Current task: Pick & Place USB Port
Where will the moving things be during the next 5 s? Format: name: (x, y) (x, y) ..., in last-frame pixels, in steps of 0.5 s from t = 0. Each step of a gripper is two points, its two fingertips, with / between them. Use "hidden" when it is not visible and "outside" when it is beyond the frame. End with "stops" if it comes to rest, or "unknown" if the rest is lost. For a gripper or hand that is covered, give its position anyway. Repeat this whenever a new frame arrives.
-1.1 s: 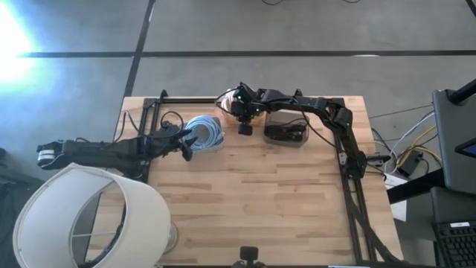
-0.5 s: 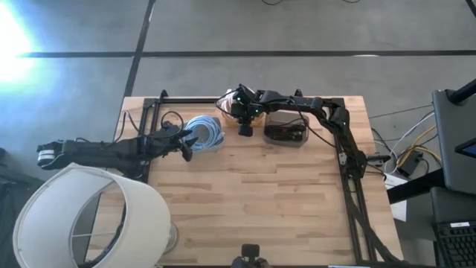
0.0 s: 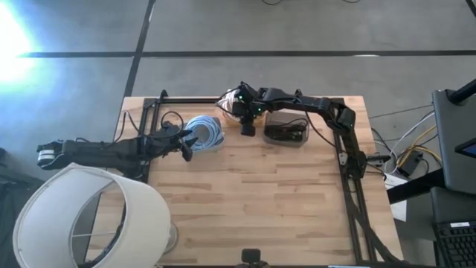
robot's left gripper: (192, 131)/(197, 137) (192, 131)/(197, 137) (192, 131)/(197, 137) (192, 131)/(197, 137) (191, 129)/(196, 135) (189, 130)/(189, 130) (188, 135)/(188, 135) (188, 142)/(188, 142) stops
robot's right gripper: (240, 122)/(240, 118) (240, 116)/(240, 114) (241, 120)/(241, 118) (245, 119)/(245, 117) (250, 121)/(251, 117) (278, 136)/(278, 130) (295, 138)/(296, 133) (301, 145)/(302, 141) (302, 147)/(303, 143) (301, 143)/(302, 139) (301, 143)/(301, 139)

